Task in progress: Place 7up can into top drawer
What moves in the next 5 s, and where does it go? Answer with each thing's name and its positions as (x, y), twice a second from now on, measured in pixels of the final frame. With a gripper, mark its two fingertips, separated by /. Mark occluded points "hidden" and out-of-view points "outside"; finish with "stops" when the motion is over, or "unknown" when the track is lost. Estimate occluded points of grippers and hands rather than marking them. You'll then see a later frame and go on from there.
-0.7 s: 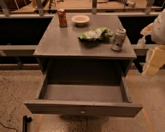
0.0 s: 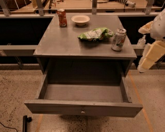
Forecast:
silver 7up can: (119, 40) (119, 40) (119, 40) (119, 40) (119, 40) (119, 40) (119, 39) (118, 38) (115, 41) (114, 43) (109, 49)
robot gripper: (141, 70)/(139, 31) (130, 62)/(135, 31) (125, 58)/(133, 31) (122, 56)/(132, 31) (119, 53)/(131, 31) (115, 49)/(129, 33) (114, 45)/(124, 35) (114, 42)/(120, 36) (111, 44)/(117, 38) (110, 46)/(116, 39) (105, 53)/(111, 46)

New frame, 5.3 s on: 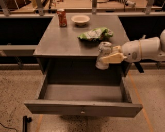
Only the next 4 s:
silver 7up can: (104, 55) (98, 66) (92, 76) (87, 84) (87, 86) (89, 87) stops
robot gripper: (100, 60)/(107, 52) (95, 71)/(100, 62) (89, 82)/(93, 71) (86, 90)/(89, 78) (86, 91)/(89, 80) (86, 93)/(89, 79) (90, 90)/(95, 74) (97, 86)/(103, 68) (104, 82)/(111, 61)

